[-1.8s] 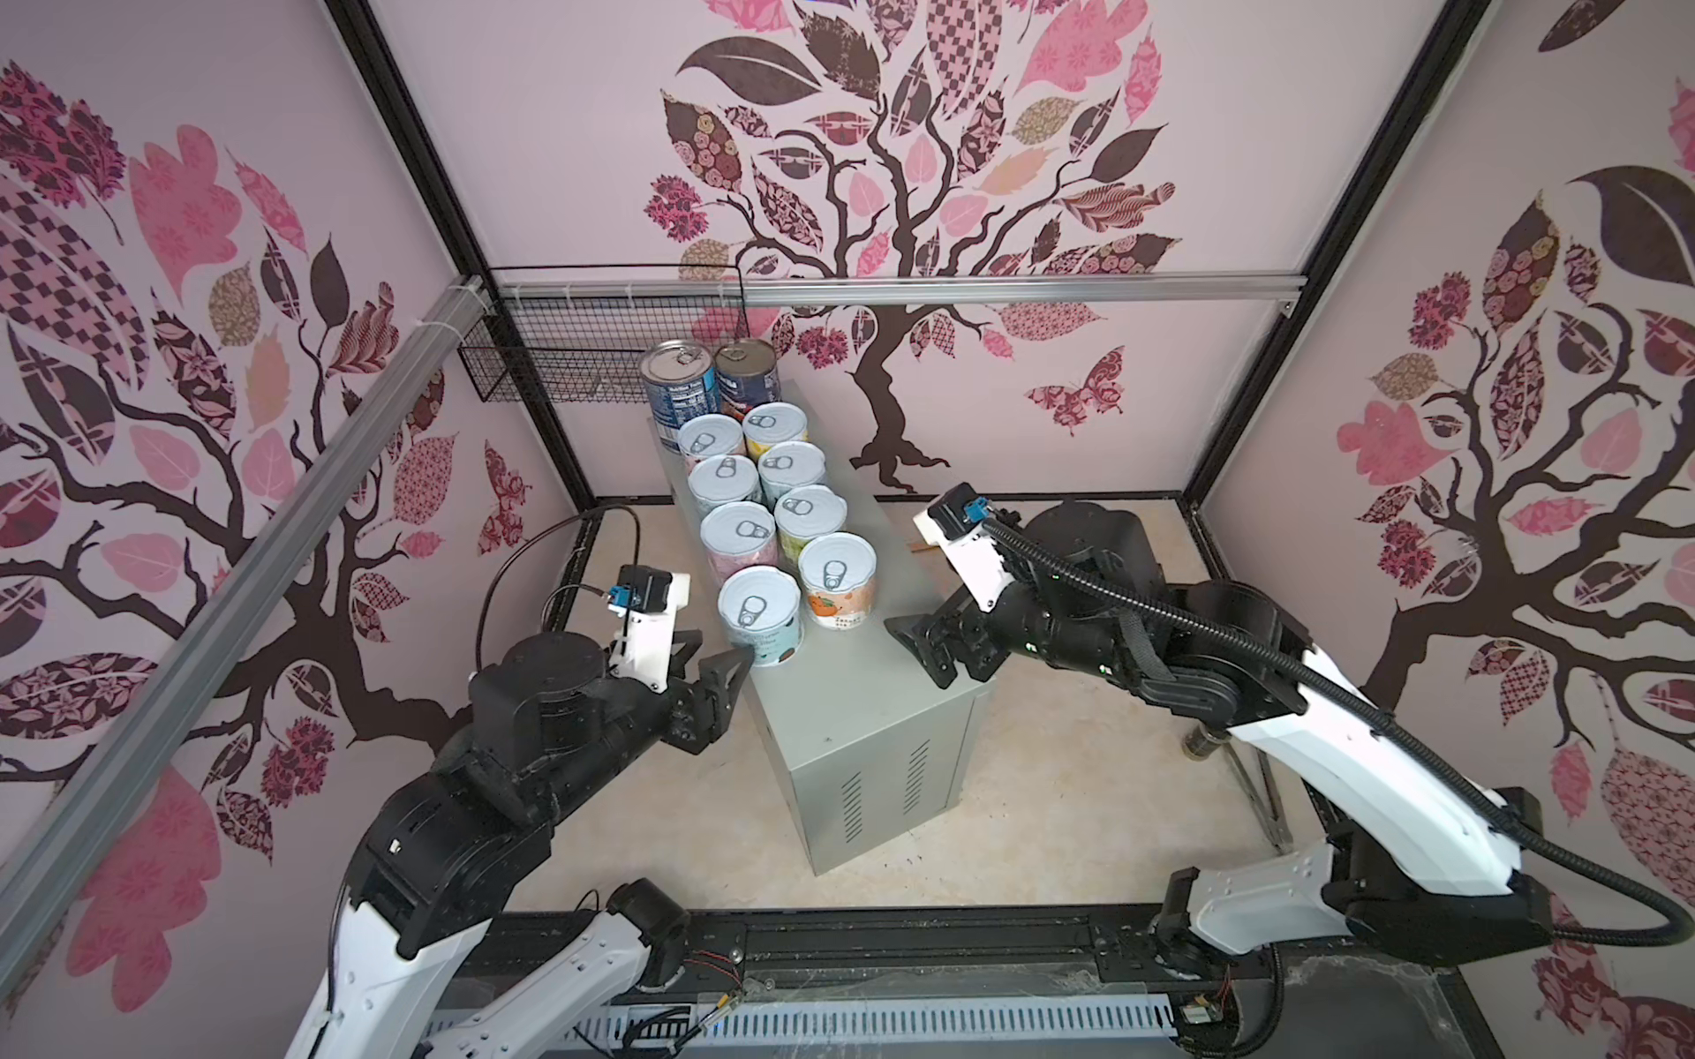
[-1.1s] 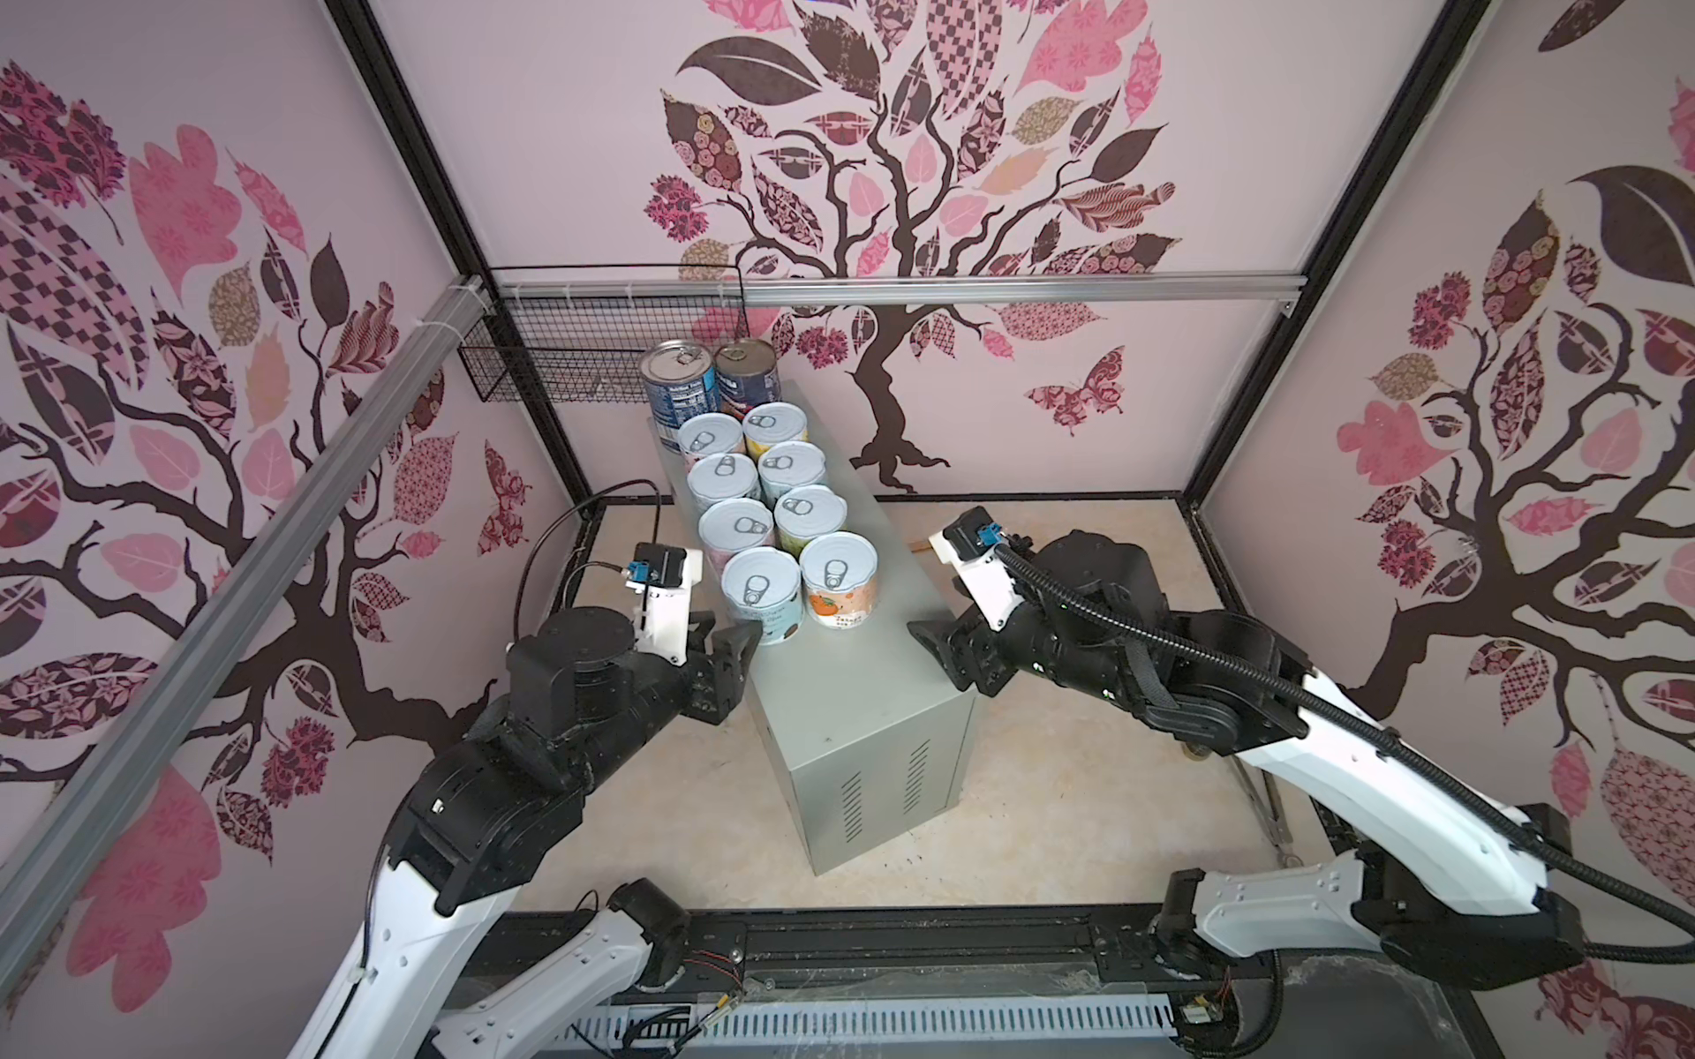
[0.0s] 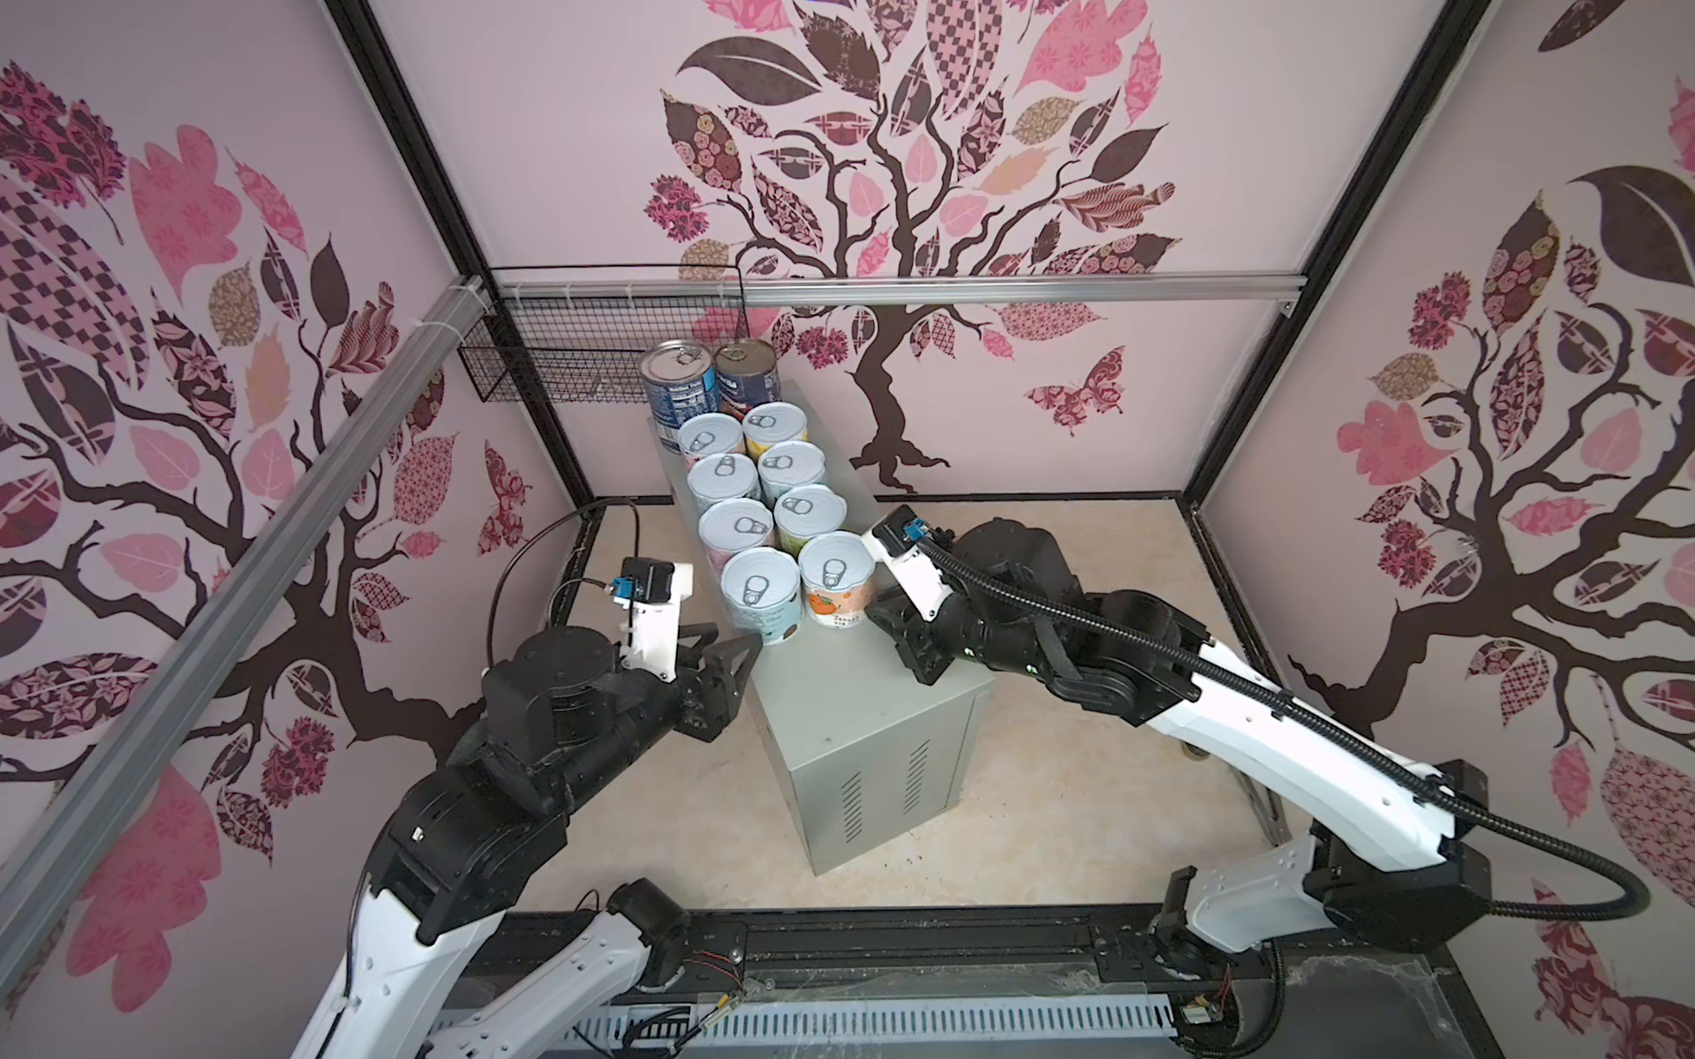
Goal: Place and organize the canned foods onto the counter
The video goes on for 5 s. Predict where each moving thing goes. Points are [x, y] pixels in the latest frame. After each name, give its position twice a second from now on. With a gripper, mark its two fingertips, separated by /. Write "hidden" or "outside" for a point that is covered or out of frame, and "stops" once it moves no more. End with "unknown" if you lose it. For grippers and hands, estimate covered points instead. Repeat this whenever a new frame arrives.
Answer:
robot's left gripper: [717, 626]/[760, 639] [727, 617]/[770, 629] [722, 616]/[769, 629] [622, 591]/[680, 592] [605, 549]/[659, 536] [642, 549]/[687, 536] [659, 543]/[701, 530] [646, 547]/[689, 533] [641, 531]/[683, 516] [648, 514]/[688, 499] [649, 512]/[689, 497]
robot's right gripper: [868, 609]/[880, 597] [869, 598]/[881, 587] [866, 599]/[885, 582] [902, 541]/[923, 527] [883, 487]/[903, 477] [853, 492]/[871, 481] [836, 499]/[853, 489] [842, 478]/[862, 469] [835, 456]/[855, 447] [823, 470]/[842, 461] [820, 469]/[839, 460]

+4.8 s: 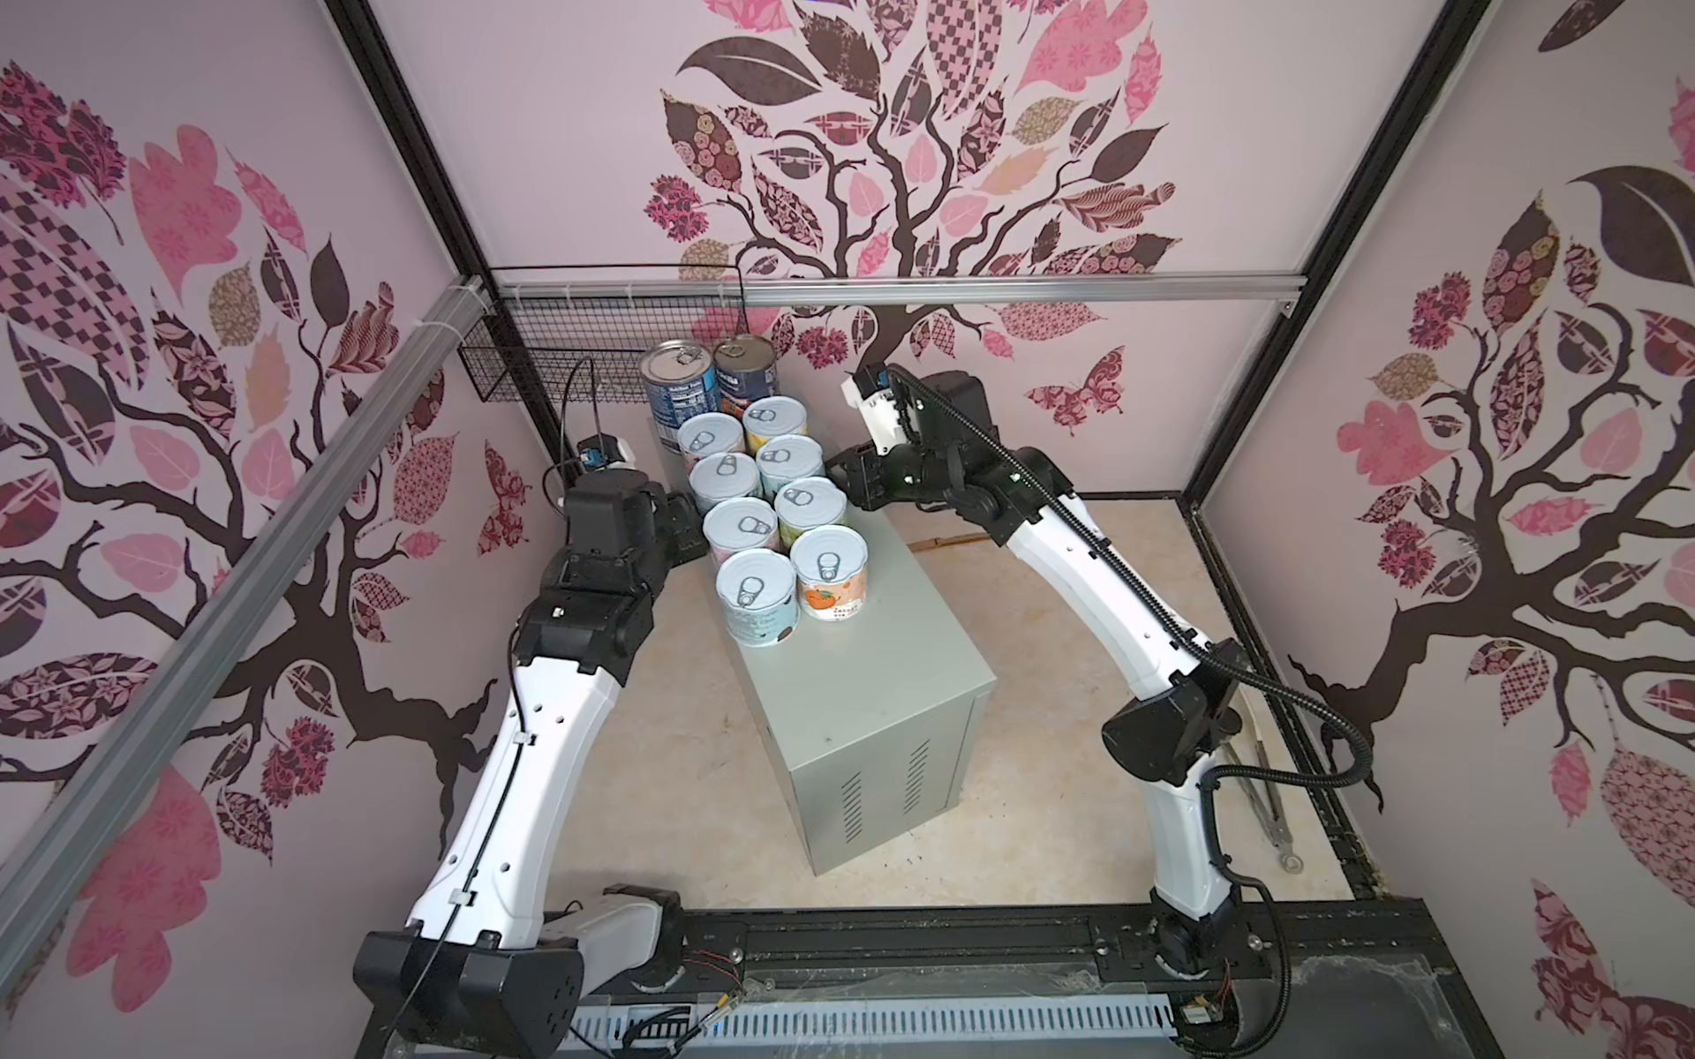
robot's left gripper: [649, 512]/[689, 497] [642, 514]/[682, 498] [579, 534]/[624, 514] [597, 645]/[643, 618] [594, 664]/[658, 629] [610, 631]/[672, 609] [606, 649]/[667, 624] [617, 640]/[681, 619] [633, 641]/[699, 628] stops
robot's right gripper: [820, 470]/[838, 461] [831, 463]/[853, 454] [936, 493]/[964, 488] [1031, 605]/[1080, 613] [1060, 620]/[1124, 635] [1070, 611]/[1138, 621] [1075, 596]/[1143, 608] [1092, 626]/[1163, 639] [1107, 650]/[1179, 668] [1096, 649]/[1165, 659] [1078, 632]/[1142, 634]

